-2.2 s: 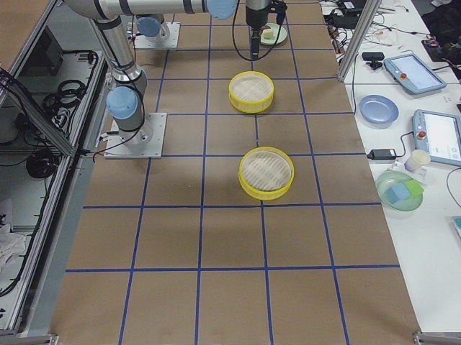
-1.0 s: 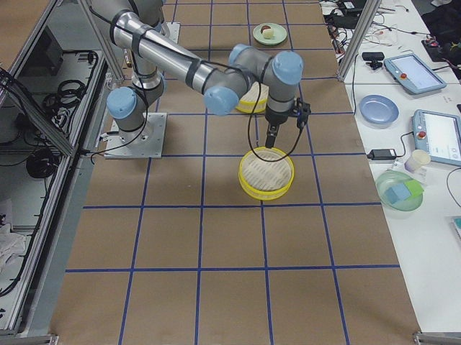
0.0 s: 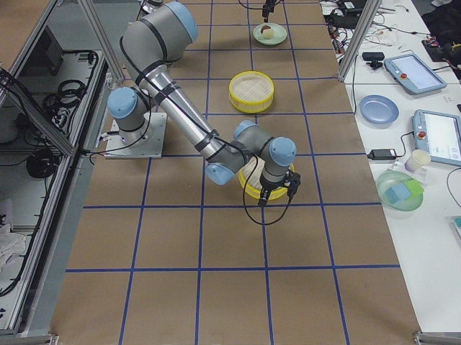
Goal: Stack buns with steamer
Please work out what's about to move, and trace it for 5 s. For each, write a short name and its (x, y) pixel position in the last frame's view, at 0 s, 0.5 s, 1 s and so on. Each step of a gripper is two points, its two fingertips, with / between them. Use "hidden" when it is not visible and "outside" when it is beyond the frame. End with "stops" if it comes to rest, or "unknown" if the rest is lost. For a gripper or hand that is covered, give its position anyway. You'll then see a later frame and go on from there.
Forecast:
yellow steamer basket: (267, 173) (265, 174) (264, 175) (267, 172) (269, 169) (270, 167) (272, 159) (273, 149) (273, 139) (272, 127) (268, 108)
white bun: (268, 33) (268, 33) (268, 33) (268, 31) (270, 31) (270, 37) (259, 58) hidden hidden hidden hidden
robot's left gripper: (271, 14)/(266, 23) (274, 25)/(269, 33) (275, 30)/(271, 37) (273, 34)/(271, 37) (276, 31)/(275, 32) (276, 36)/(276, 37) (265, 57)/(265, 57) (255, 71)/(255, 71) (252, 75)/(253, 76) (252, 69)/(256, 74) (262, 48)/(265, 54)
robot's right gripper: (267, 186)/(261, 204) (264, 190)/(262, 202) (263, 196)/(263, 198) (266, 195)/(266, 196) (269, 190)/(269, 191) (269, 188)/(269, 189) (269, 180)/(269, 182) (269, 169)/(268, 171) (267, 157)/(267, 158) (265, 147)/(264, 149) (257, 123)/(257, 124)

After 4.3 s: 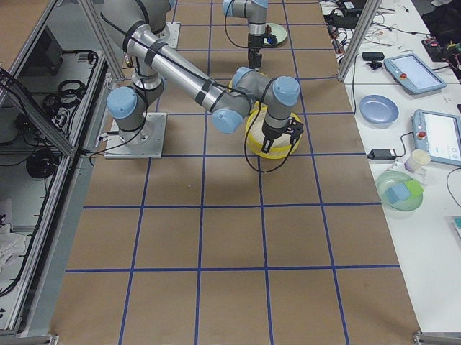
yellow steamer basket: (273, 132) (269, 114) (265, 95) (260, 77) (257, 79) (254, 81) stops
robot's left gripper: (251, 71)/(256, 76) (259, 56)/(263, 62) (266, 30)/(267, 37) (266, 16)/(265, 24) (265, 15)/(262, 23) (267, 21)/(263, 28) (267, 26)/(263, 33) (265, 30)/(264, 34) (267, 27)/(266, 27) (269, 23)/(269, 23) (269, 27)/(269, 28)
robot's right gripper: (265, 150)/(265, 152) (260, 131)/(260, 132) (255, 103)/(254, 104) (253, 90)/(253, 91) (250, 91)/(250, 92) (249, 93)/(249, 95) (249, 94)/(248, 95) (245, 94)/(245, 95) (246, 95)/(245, 97) (250, 89)/(247, 99) (267, 67)/(263, 82)

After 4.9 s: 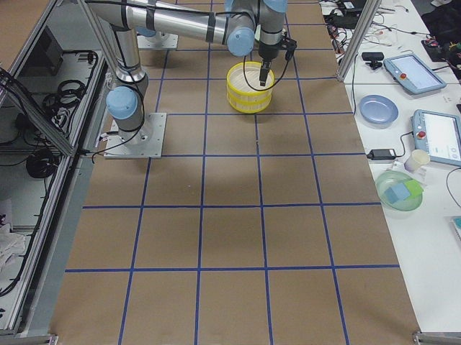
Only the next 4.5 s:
brown bun: hidden hidden hidden (252, 64) (250, 69) (249, 74) stops
robot's left gripper: (270, 26)/(270, 26) (263, 39)/(264, 40) (252, 56)/(253, 56) (249, 64)/(251, 65) (248, 60)/(253, 64) (252, 50)/(258, 55) (260, 23)/(262, 30) outside/(259, 5) outside outside
robot's right gripper: (267, 72)/(262, 86) (259, 43)/(254, 58) (253, 39)/(249, 53) stops

